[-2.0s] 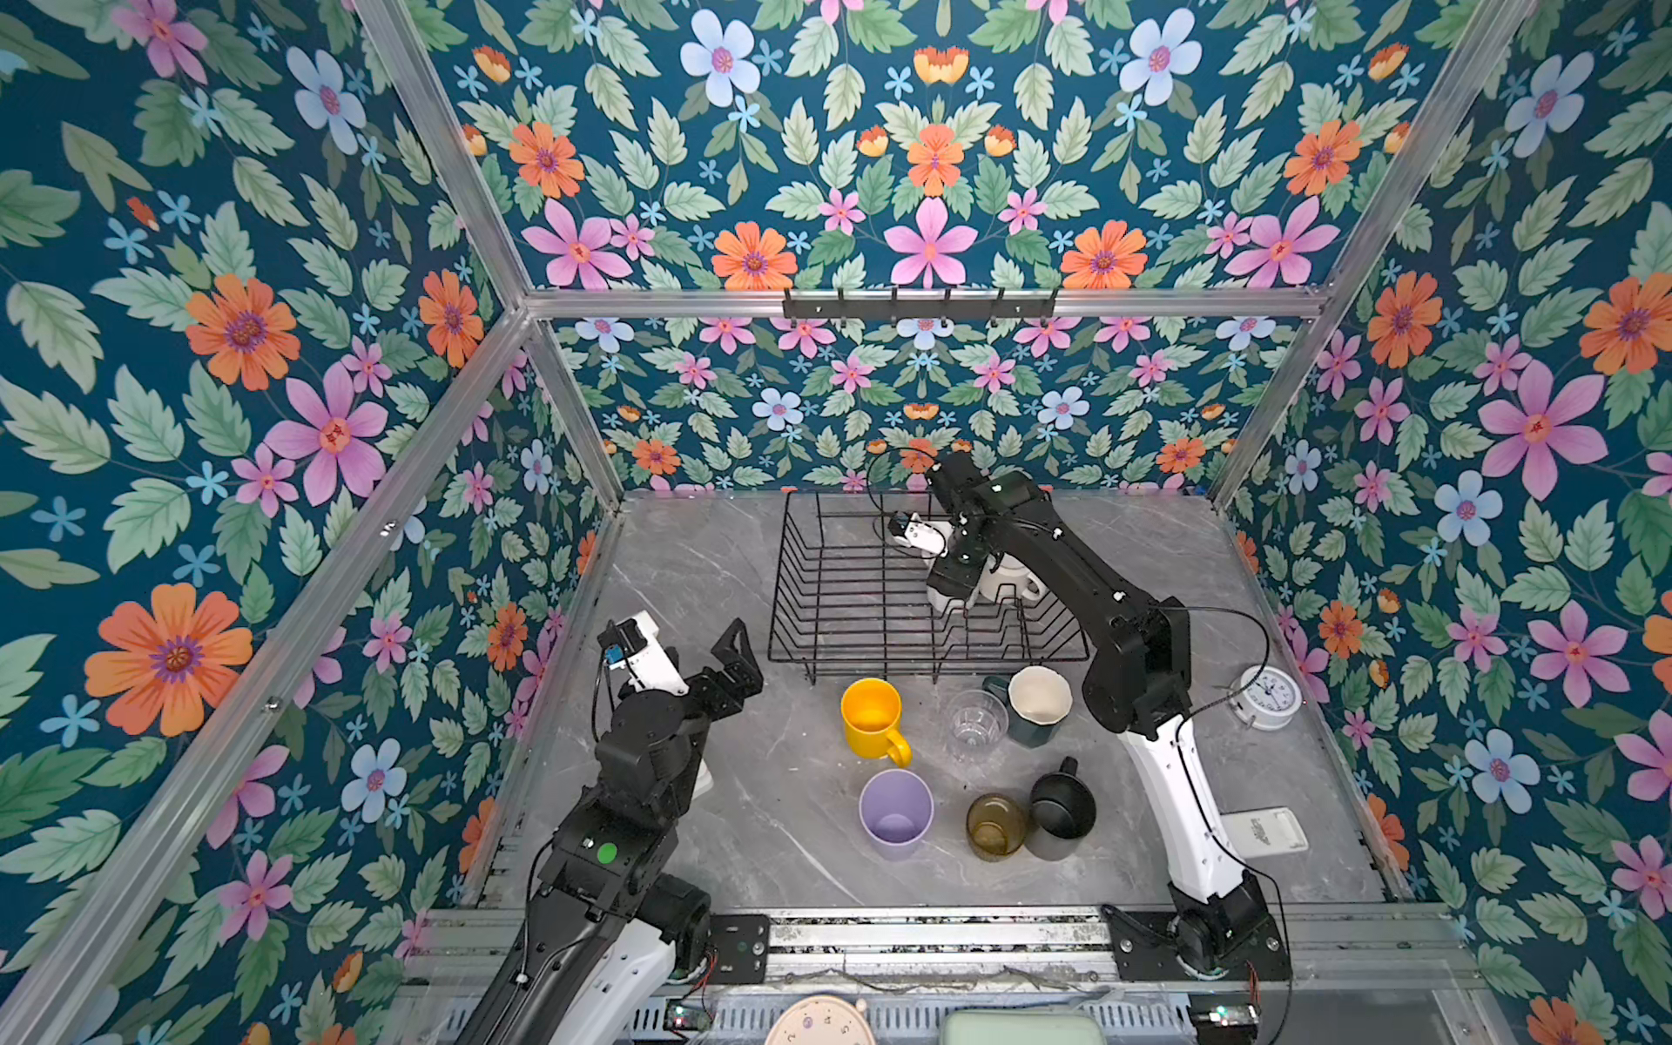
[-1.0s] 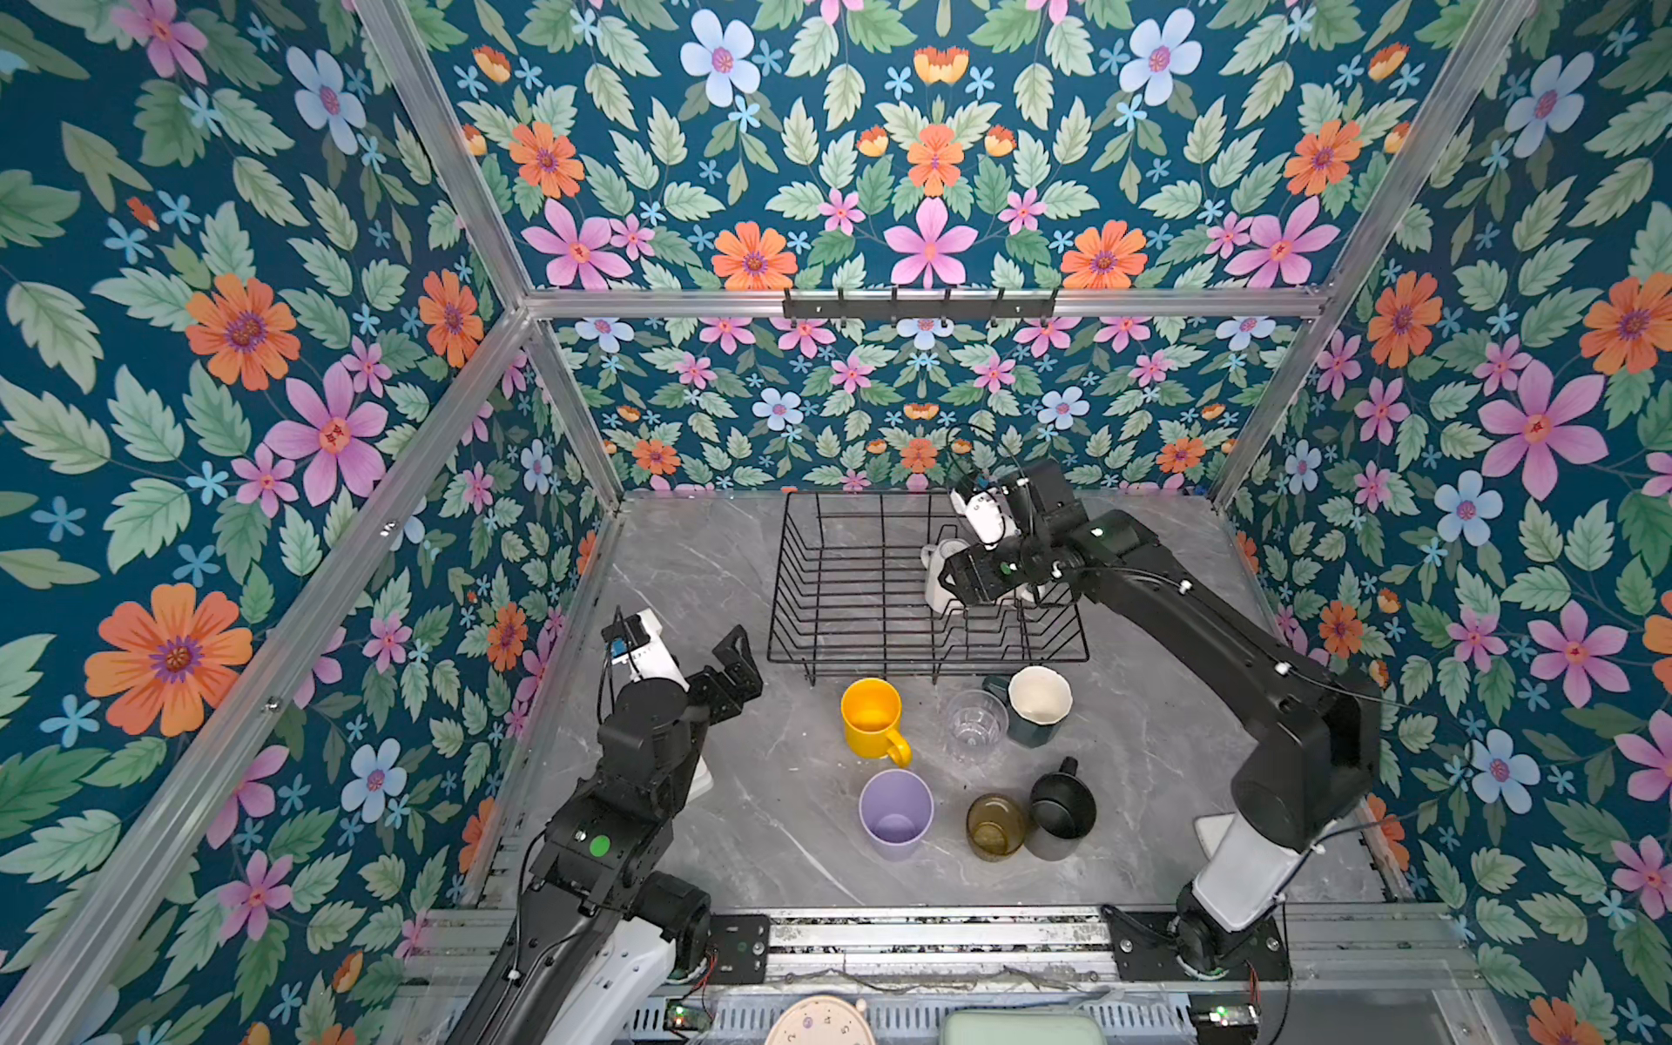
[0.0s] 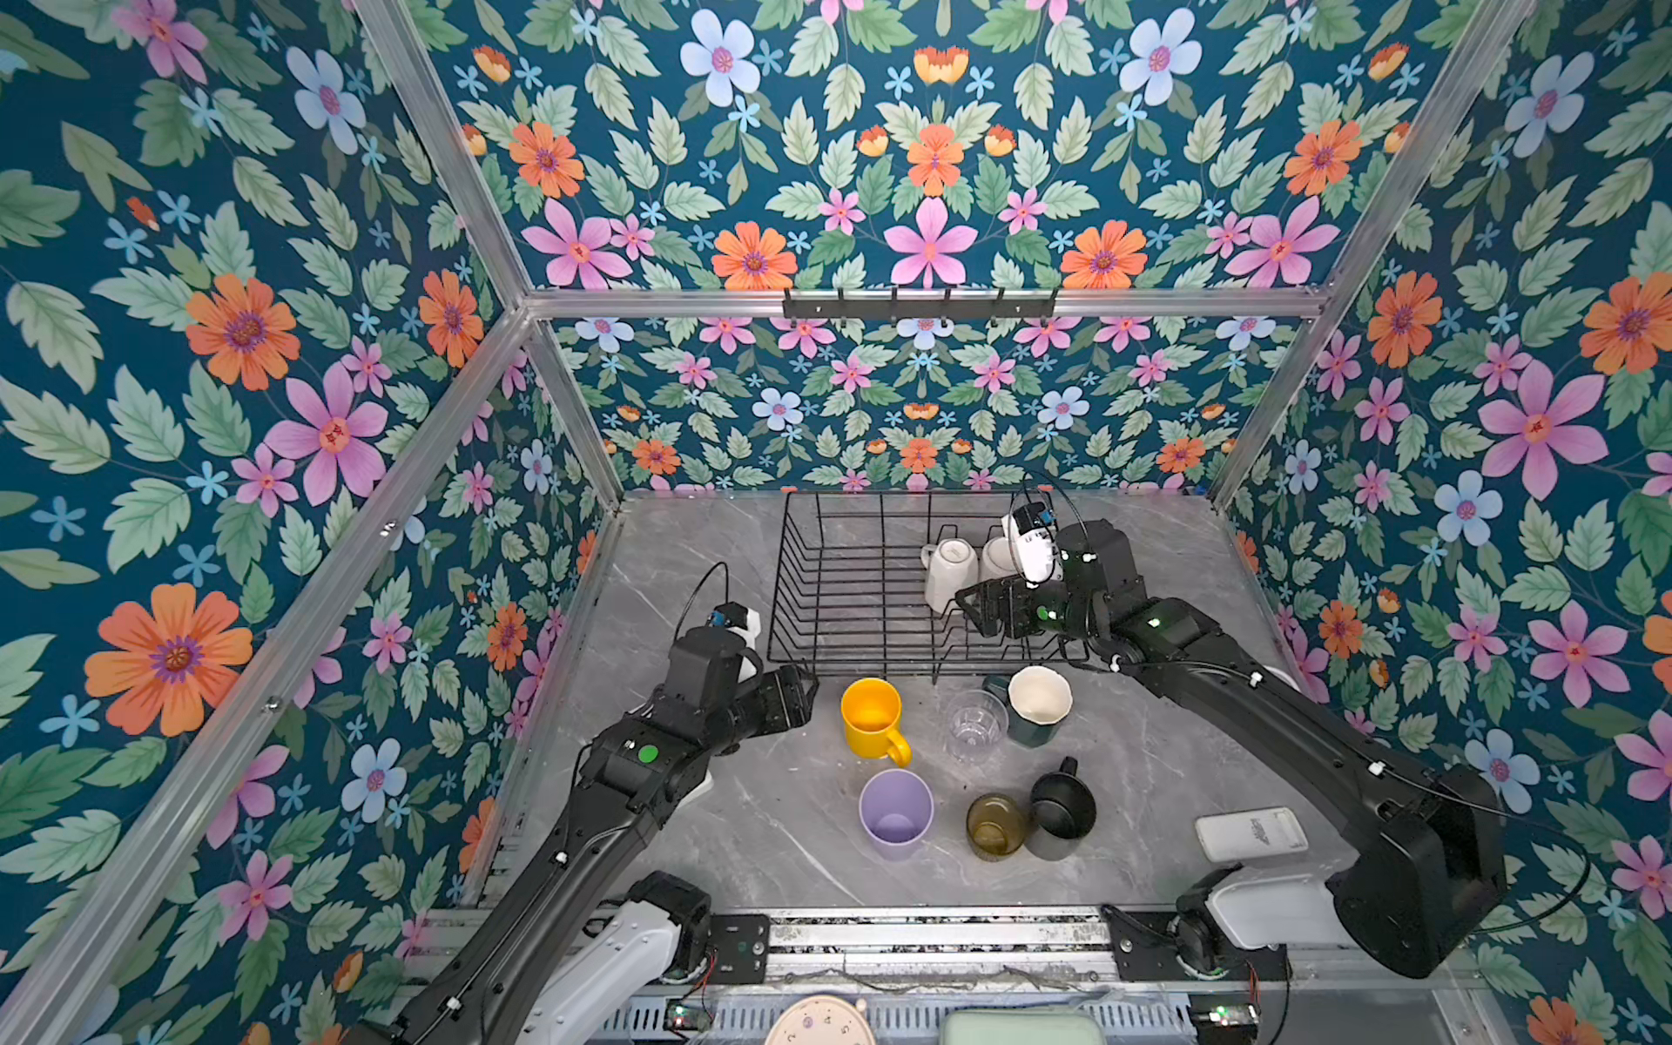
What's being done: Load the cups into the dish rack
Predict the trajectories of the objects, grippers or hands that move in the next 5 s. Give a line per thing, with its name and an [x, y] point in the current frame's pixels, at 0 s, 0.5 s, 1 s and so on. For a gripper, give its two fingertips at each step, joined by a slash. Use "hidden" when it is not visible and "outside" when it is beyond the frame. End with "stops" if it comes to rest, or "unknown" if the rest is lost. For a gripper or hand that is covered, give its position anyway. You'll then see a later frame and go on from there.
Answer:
yellow mug: [875, 721] [875, 721] [875, 721] [875, 721] [875, 721] [873, 724] [862, 729] [844, 729] [832, 696] [842, 661] [877, 637]
robot's left gripper: [775, 691]/[820, 683] [798, 706]/[840, 702] [814, 708]/[851, 706] [825, 708]/[860, 707] [837, 714]/[867, 714] [844, 717]/[858, 717] [835, 724]/[839, 724] [813, 726]/[816, 726] [769, 697]/[773, 697] [821, 655]/[825, 655] [837, 626]/[839, 627]
robot's right gripper: [958, 596]/[1009, 583] [958, 597]/[1010, 584] [964, 595]/[1016, 583] [967, 602]/[1021, 589] [969, 605]/[1023, 592] [969, 608]/[1022, 594] [968, 608]/[1021, 594] [964, 604]/[1016, 591] [955, 591]/[999, 580] [941, 596]/[964, 587] [941, 604]/[952, 593]

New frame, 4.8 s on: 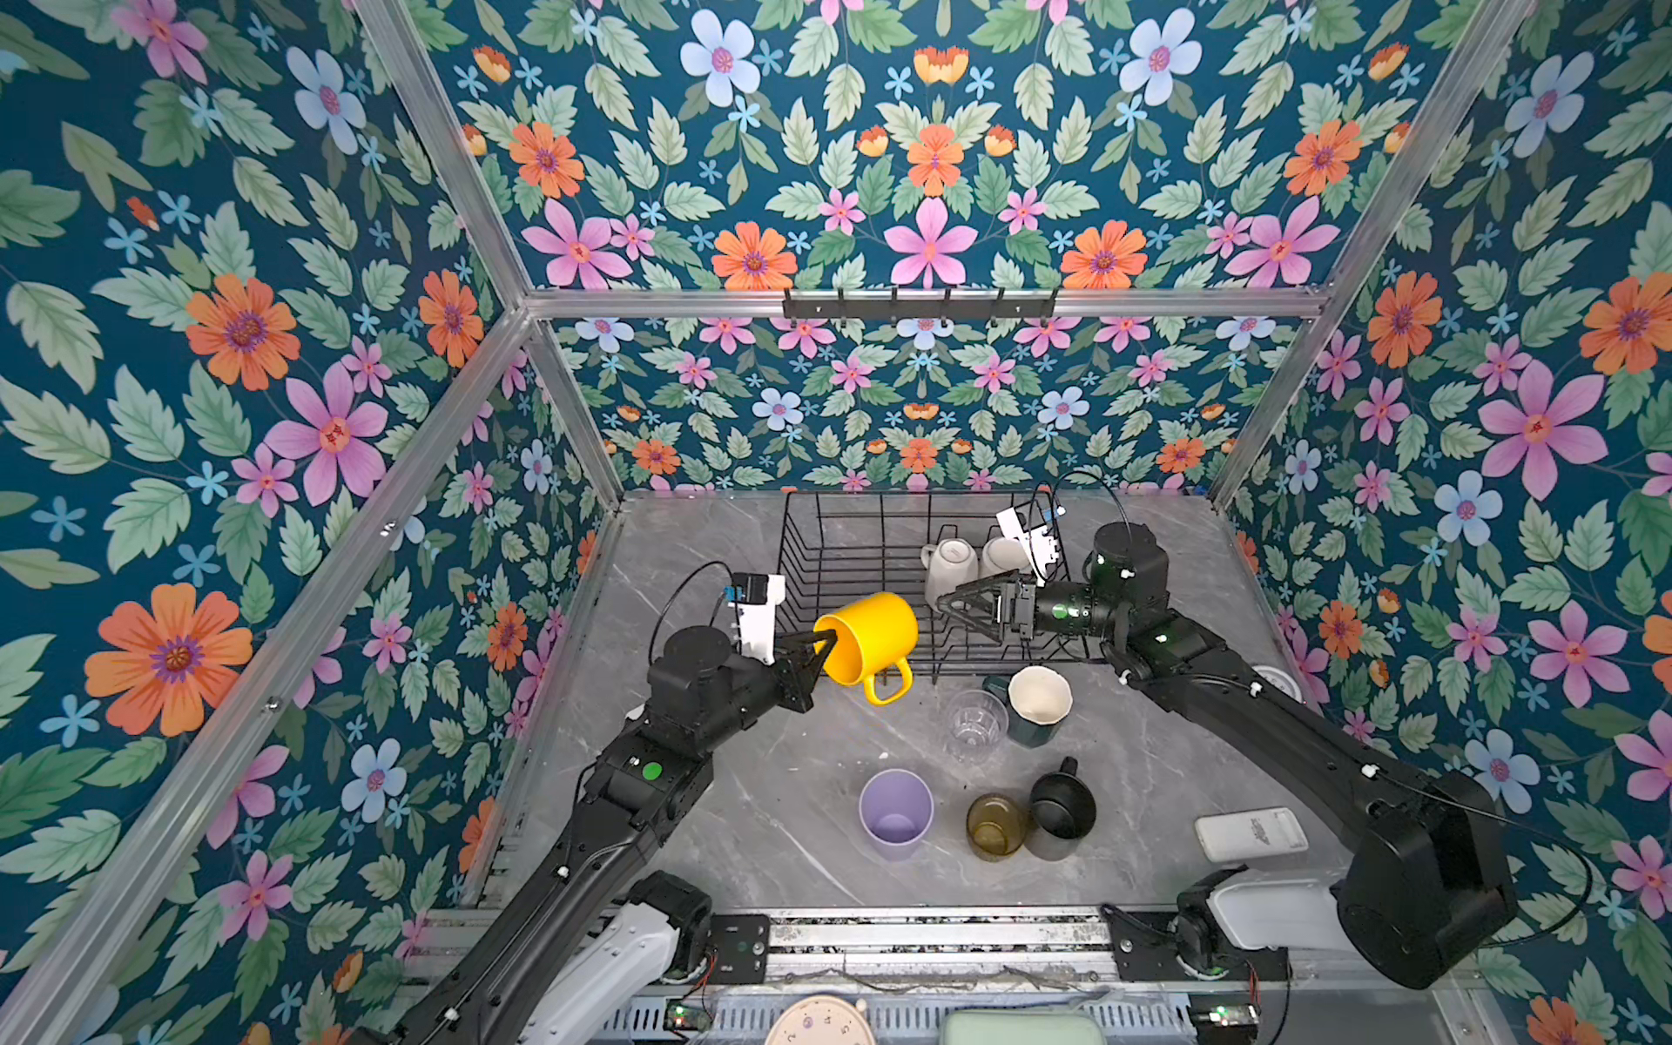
yellow mug: [867, 637] [891, 637] [894, 640] [894, 640] [888, 645] [890, 644] [896, 634] [927, 618] [993, 605] [1025, 600] [1039, 599]
robot's left gripper: [831, 633]/[834, 634] [858, 626]/[860, 627] [865, 627]/[867, 628] [864, 628]/[865, 629] [865, 632]/[866, 633] [866, 630]/[867, 632] [859, 617]/[871, 624] [841, 613]/[871, 630] [805, 598]/[850, 609] [769, 596]/[821, 599] [756, 596]/[812, 600]
robot's right gripper: [940, 601]/[956, 591] [942, 607]/[947, 593] [924, 624]/[923, 608] [898, 639]/[895, 624] [895, 643]/[888, 633] [894, 643]/[887, 630] [892, 632]/[891, 620] [926, 610]/[930, 599] [989, 612]/[1018, 595] [1022, 596]/[1068, 575] [1028, 594]/[1072, 564]

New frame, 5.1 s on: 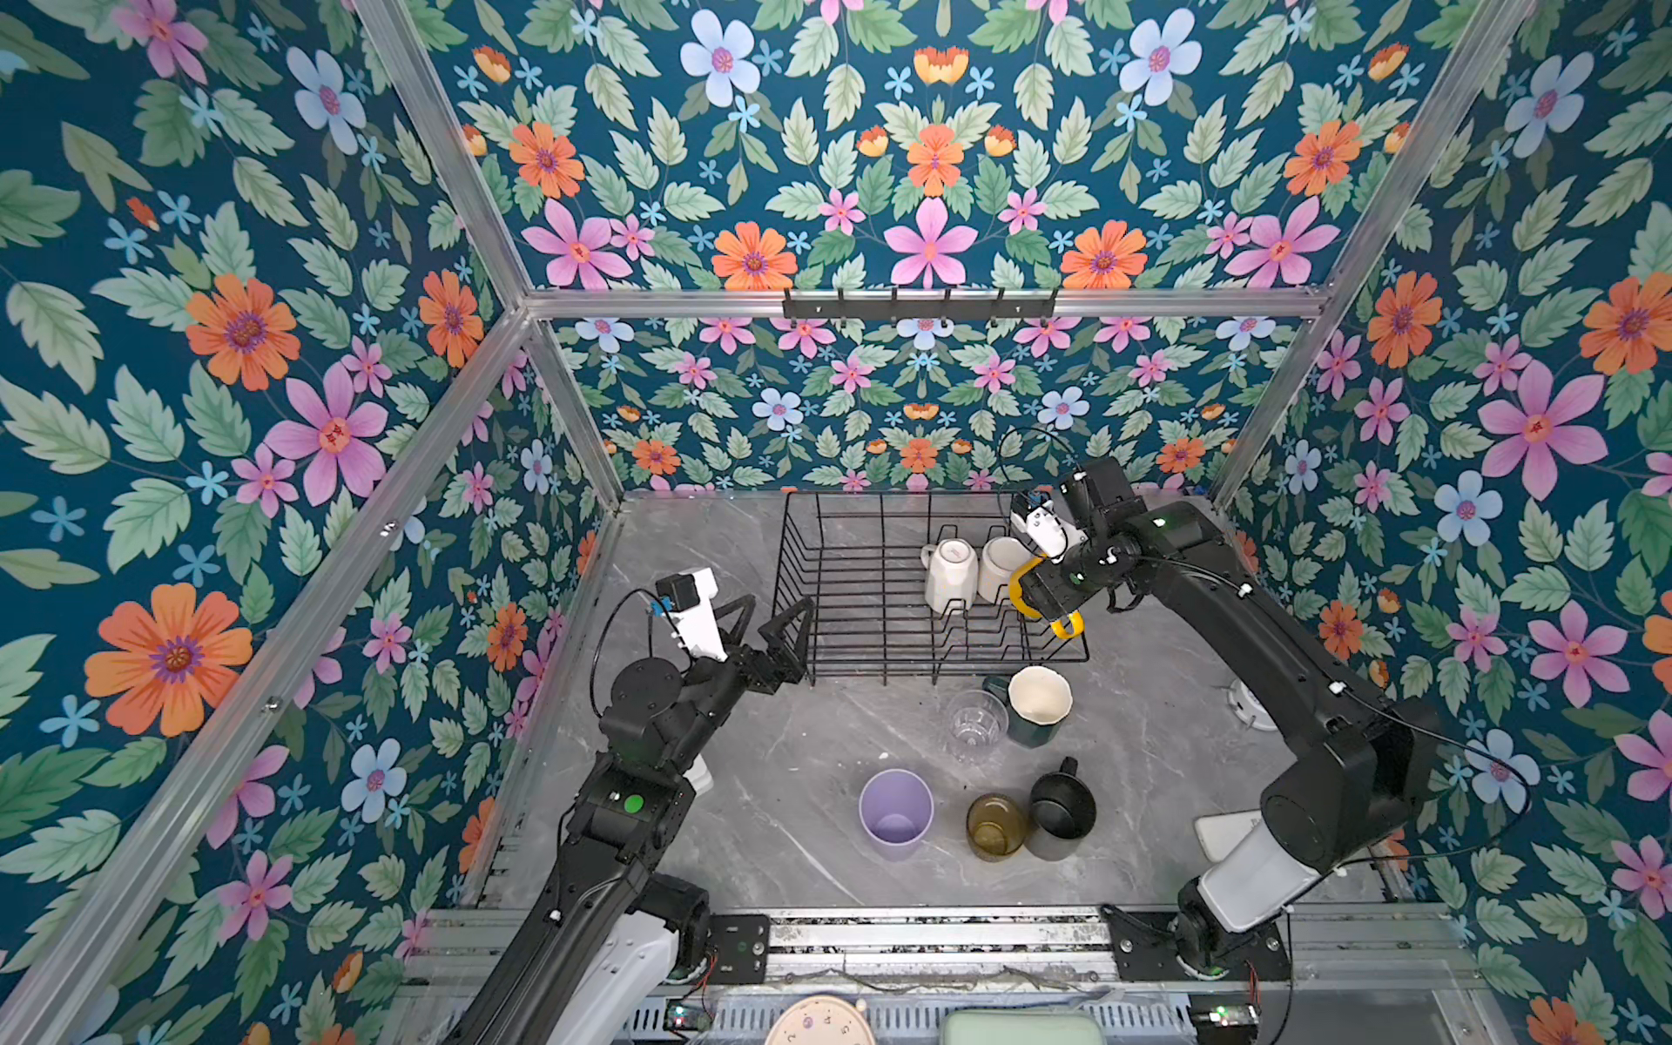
yellow mug: [1042, 598] [1036, 602] [1031, 603] [1027, 608] [1024, 615] stops
robot's right gripper: [1028, 598]/[1071, 566] [1021, 611]/[1057, 574] [1020, 613]/[1050, 573] [1012, 618]/[1037, 577] [1011, 628]/[1033, 587] [1007, 632]/[1031, 593] [1005, 634]/[1030, 596] [1003, 633]/[1032, 592] [998, 621]/[1032, 579] [997, 591]/[1049, 561] [1001, 594]/[1056, 584]

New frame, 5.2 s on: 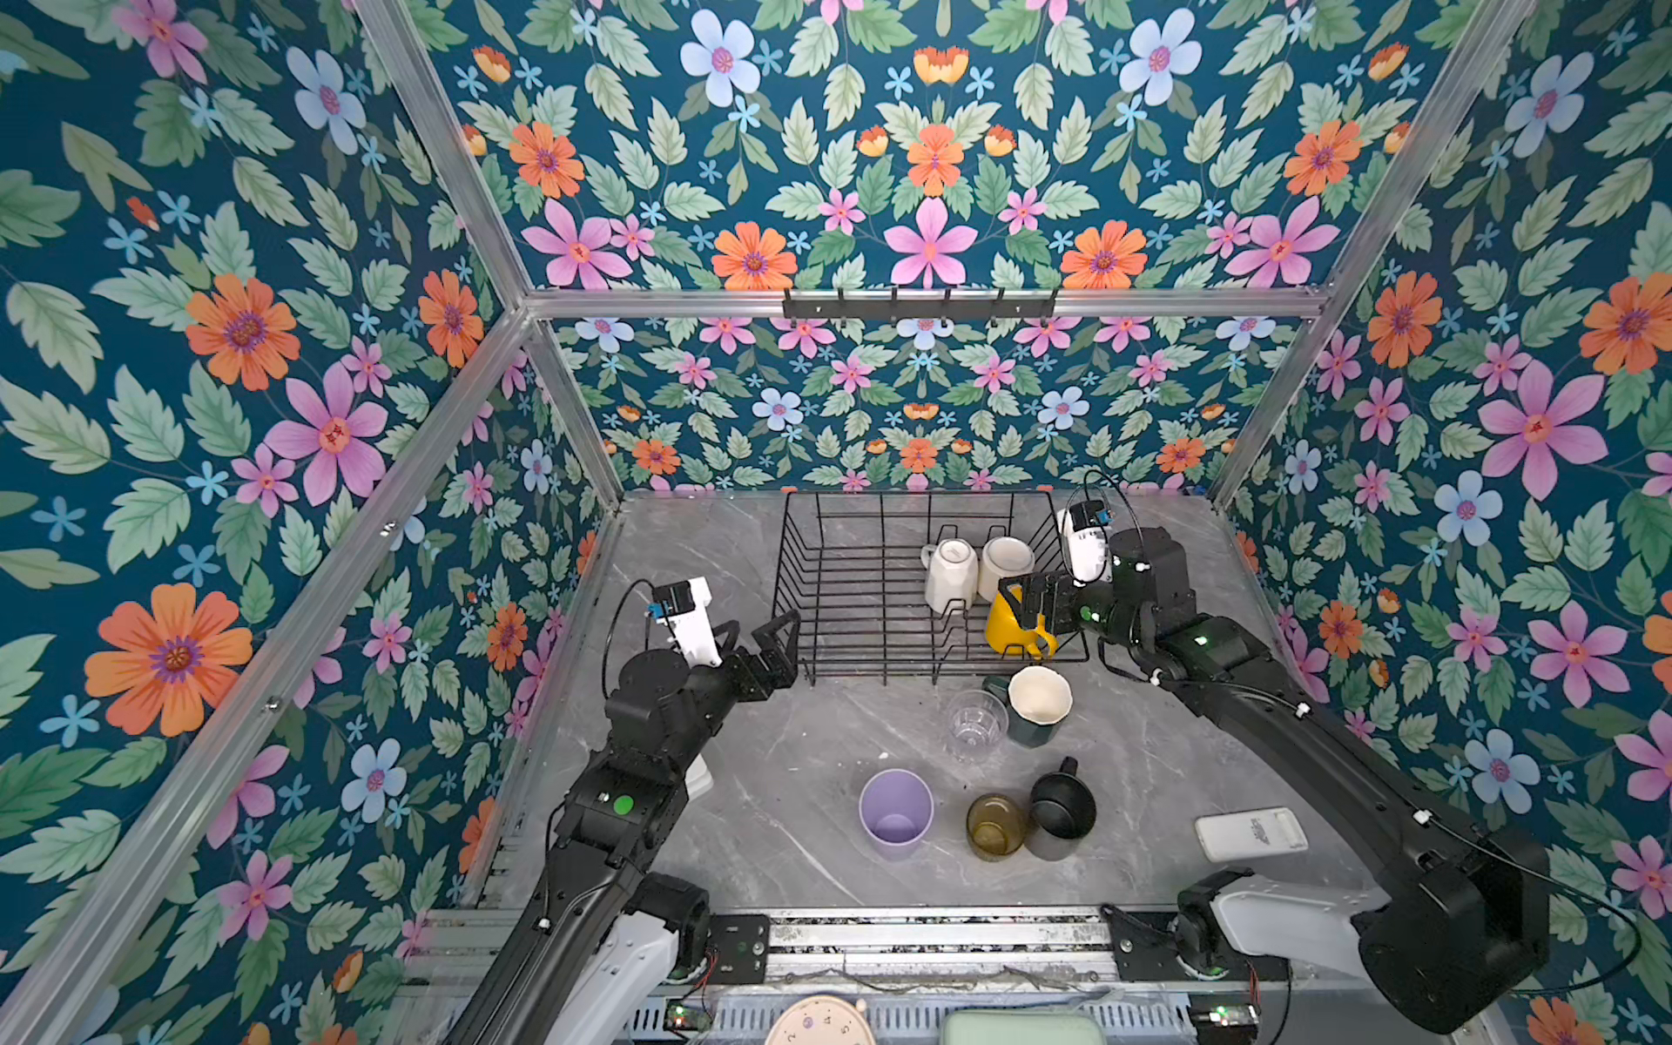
lavender plastic cup: [896, 810] [896, 810] [896, 810] [896, 810] [896, 810] [896, 810] [896, 812] [880, 784] [886, 713] [880, 662] [905, 646]
robot's left gripper: [740, 623]/[798, 615] [764, 641]/[815, 637] [830, 682]/[878, 694] [830, 723]/[880, 738] [842, 759]/[892, 780] [852, 785]/[891, 804] [870, 793]/[872, 794] [851, 768]/[854, 769] [843, 701]/[846, 702] [833, 655]/[835, 656] [858, 634]/[859, 634]
robot's right gripper: [1001, 584]/[1058, 577] [1001, 587]/[1057, 580] [1000, 590]/[1057, 584] [1000, 593]/[1057, 589] [1001, 595]/[1058, 591] [1003, 599]/[1060, 595] [1004, 605]/[1061, 601] [999, 603]/[1055, 599] [981, 599]/[1025, 589] [996, 587]/[1019, 578] [1002, 605]/[1009, 587]

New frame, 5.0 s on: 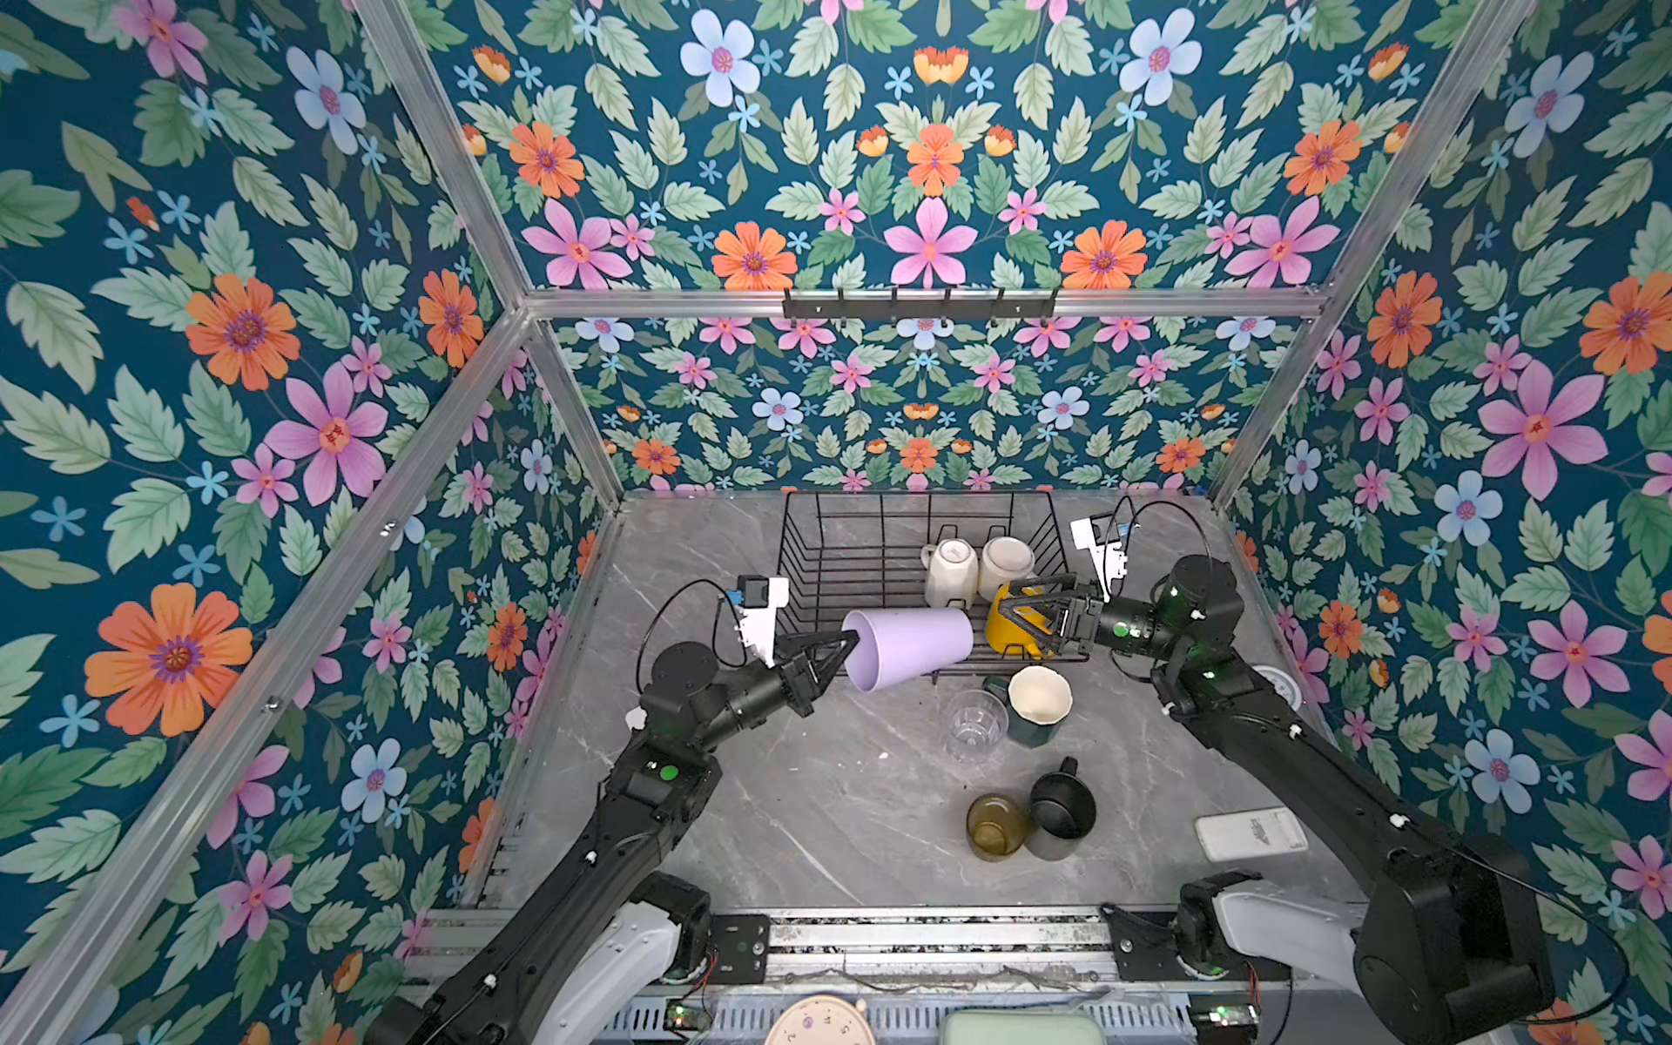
lavender plastic cup: [904, 645] [927, 658] [924, 652] [922, 647] [920, 644] [918, 637] [946, 598] [971, 578] [973, 591] [962, 609] [957, 622]
robot's left gripper: [856, 634]/[857, 635] [877, 638]/[878, 639] [875, 637]/[876, 638] [873, 630]/[874, 630] [874, 627]/[874, 628] [872, 624]/[872, 625] [850, 613]/[875, 633] [770, 606]/[817, 603] [753, 613]/[803, 605] [747, 615]/[798, 606] [738, 620]/[792, 612]
robot's right gripper: [1002, 603]/[1010, 587] [974, 636]/[971, 608] [949, 664]/[938, 632] [939, 664]/[927, 634] [936, 658]/[925, 639] [934, 653]/[925, 635] [956, 607]/[960, 595] [990, 592]/[1021, 580] [981, 610]/[1019, 590] [970, 618]/[1006, 593] [964, 636]/[996, 608]

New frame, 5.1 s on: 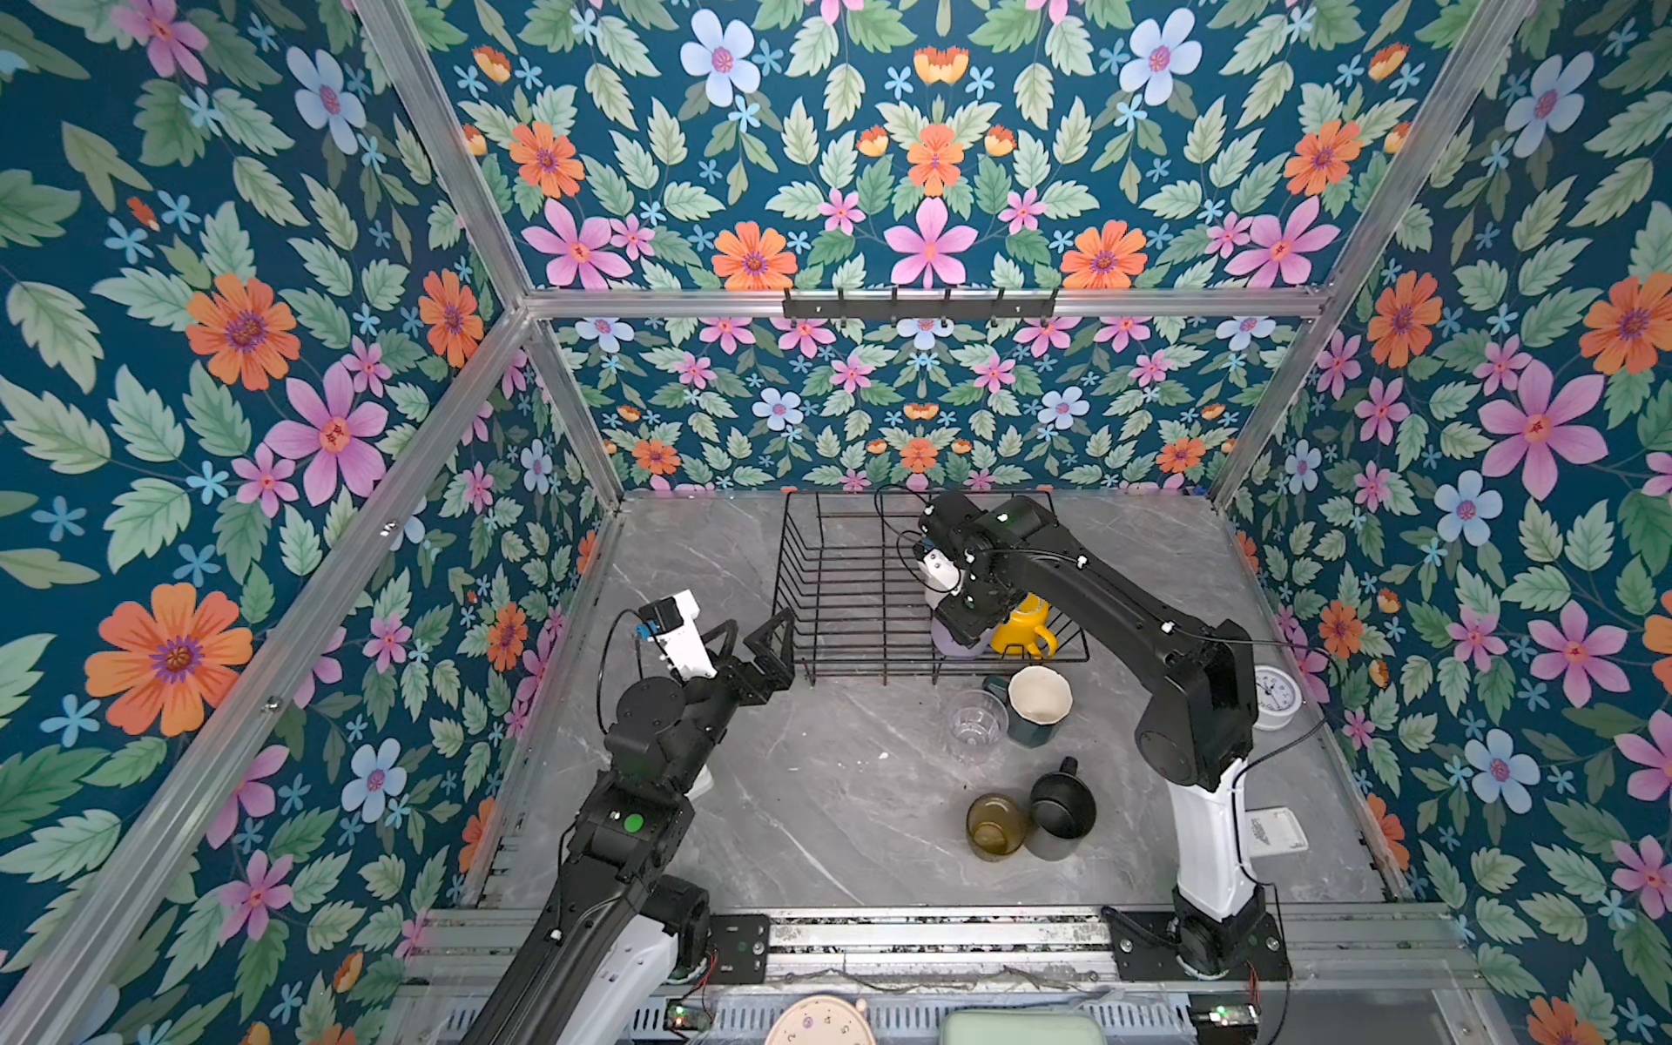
dark green mug with cream interior: [1035, 703] [1035, 703] [1035, 703] [1035, 703] [1035, 703] [1035, 703] [1035, 703] [1035, 703] [1038, 707] [1053, 698] [1055, 666]
robot's right gripper: [962, 639]/[992, 611] [958, 646]/[988, 618] [950, 654]/[989, 620] [961, 634]/[1008, 606] [1009, 676]/[1056, 658] [1055, 701]/[1091, 696] [1052, 695]/[1074, 692] [1059, 698]/[1066, 697] [1068, 700]/[1072, 699] [1087, 691]/[1091, 691] [1090, 658]/[1093, 657]

